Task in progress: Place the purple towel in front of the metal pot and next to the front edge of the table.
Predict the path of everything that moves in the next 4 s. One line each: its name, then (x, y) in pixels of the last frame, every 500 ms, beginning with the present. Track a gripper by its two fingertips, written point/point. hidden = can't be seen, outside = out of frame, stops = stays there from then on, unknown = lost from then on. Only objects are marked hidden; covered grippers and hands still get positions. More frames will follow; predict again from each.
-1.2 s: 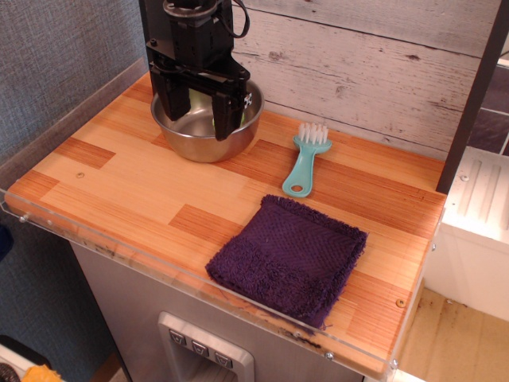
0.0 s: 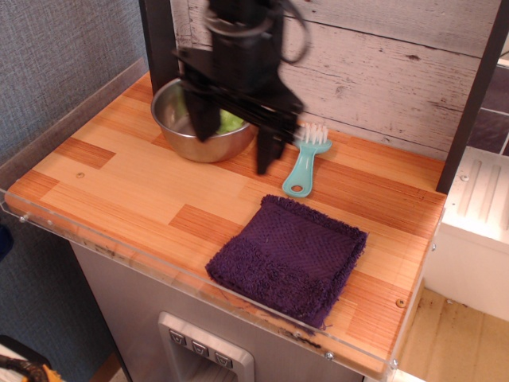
purple towel: (288, 259) (288, 259) (288, 259) (289, 253) (252, 234) (184, 215) (146, 205) (140, 204) (137, 203)
black robot gripper: (204, 140)/(262, 173) (249, 195)/(305, 234) (260, 237)/(312, 278) (259, 243)/(306, 282) (223, 227)/(266, 261) (125, 212)/(167, 242) (60, 206)/(99, 231) (31, 194)/(72, 222) (10, 173)/(56, 204)

